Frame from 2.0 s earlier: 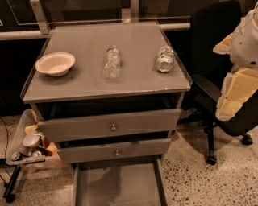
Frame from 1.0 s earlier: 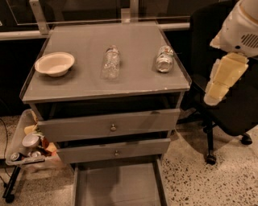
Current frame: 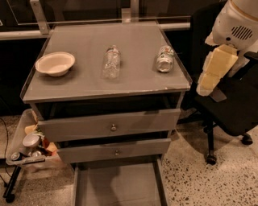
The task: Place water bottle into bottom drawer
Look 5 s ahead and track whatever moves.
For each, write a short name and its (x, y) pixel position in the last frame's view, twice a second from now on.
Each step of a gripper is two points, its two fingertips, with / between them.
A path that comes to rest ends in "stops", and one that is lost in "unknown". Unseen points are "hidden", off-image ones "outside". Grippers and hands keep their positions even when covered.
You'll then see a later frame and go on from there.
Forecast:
robot gripper with yellow fingers: (202, 93)/(206, 42) (170, 70)/(184, 30) (150, 55)/(170, 22) (138, 50)/(162, 21) (133, 51)/(159, 25) (128, 51)/(157, 27) (116, 48)/(149, 31) (110, 51)/(144, 36) (104, 54)/(139, 41) (99, 58)/(134, 46) (93, 62)/(129, 51)

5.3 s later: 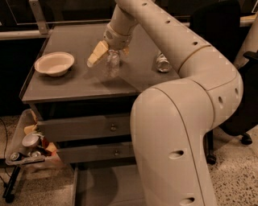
clear plastic water bottle: (112, 63) (112, 63) (112, 63) (114, 63) (115, 62) (115, 62) (117, 62) (119, 62) (119, 63) (121, 69) (124, 84)
robot gripper with yellow fingers: (90, 65)/(126, 54) (91, 69)/(127, 57) (92, 72)/(127, 61) (99, 72)/(127, 61) (105, 70)/(123, 62) (106, 70)/(123, 61) (109, 70)/(125, 60) (111, 70)/(127, 60) (112, 71)/(128, 60) (112, 76)/(131, 66) (114, 90)/(134, 81)

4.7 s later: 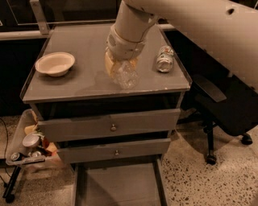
clear plastic water bottle: (122, 71) (126, 91) (129, 110) (131, 140) (132, 155) (131, 170) (129, 186) (128, 187) (126, 188) (125, 189) (124, 191)
robot gripper with yellow fingers: (112, 78)/(131, 68) (115, 96)/(135, 88) (117, 115)/(139, 108) (118, 143)/(141, 137) (119, 159)/(141, 154) (118, 173)/(139, 171) (117, 188)/(137, 187) (116, 189)/(136, 188) (116, 190)/(134, 190) (115, 191)/(133, 191) (114, 193)/(132, 194)

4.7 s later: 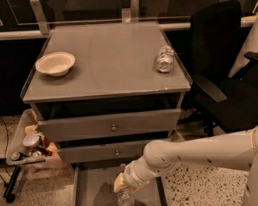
clear plastic water bottle: (125, 189) (124, 192) (124, 192) (123, 190) (121, 191) (118, 192) (116, 192) (115, 191) (116, 191) (117, 193) (117, 194)
robot gripper with yellow fingers: (115, 191)/(133, 191) (114, 194)/(131, 195) (115, 193)/(131, 196) (115, 191)/(130, 195) (114, 190)/(128, 195) (111, 190)/(125, 195) (109, 190)/(123, 195) (108, 190)/(121, 194) (110, 189)/(122, 194) (111, 190)/(123, 195) (112, 190)/(124, 195)

